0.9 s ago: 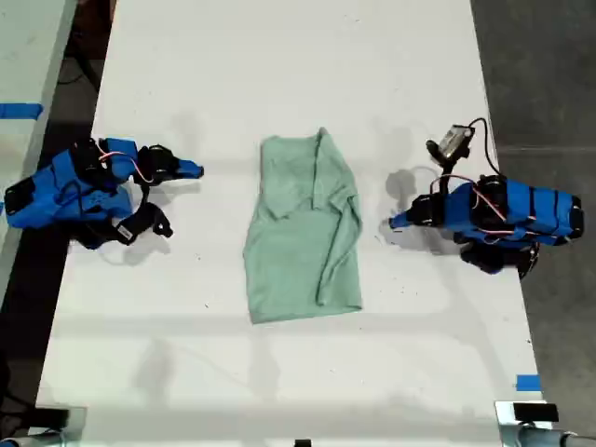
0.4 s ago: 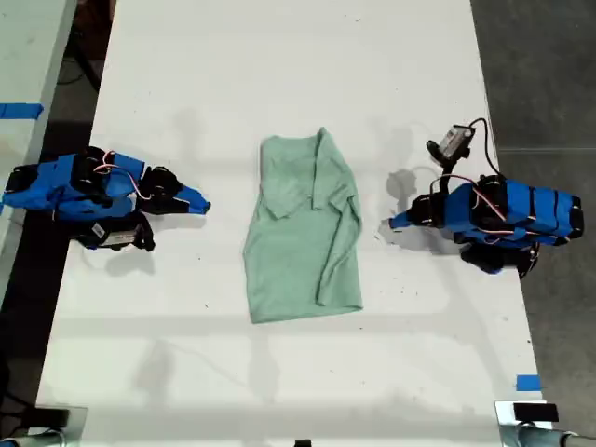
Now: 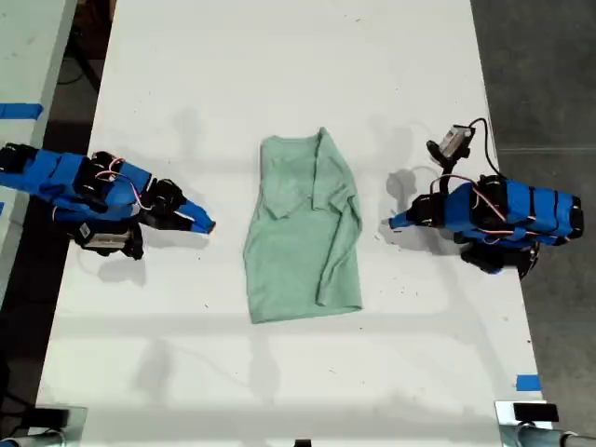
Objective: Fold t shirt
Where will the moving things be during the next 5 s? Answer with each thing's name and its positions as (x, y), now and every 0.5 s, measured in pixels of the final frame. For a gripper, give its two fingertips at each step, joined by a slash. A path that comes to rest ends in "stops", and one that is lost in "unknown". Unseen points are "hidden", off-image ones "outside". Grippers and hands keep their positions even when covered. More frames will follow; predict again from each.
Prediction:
green t-shirt: (303, 233) (303, 233) (302, 233) (300, 231) (300, 230) (305, 226) (307, 223) stops
robot's left gripper: (211, 231)/(211, 231) (242, 279)/(250, 278) (257, 288)/(266, 289) (256, 286)/(256, 286) (255, 279)/(256, 279) (282, 265)/(282, 265) (309, 264)/(309, 264) (308, 274)/(310, 274) (307, 265)/(315, 267) (256, 218)/(263, 218) (203, 202)/(203, 202)

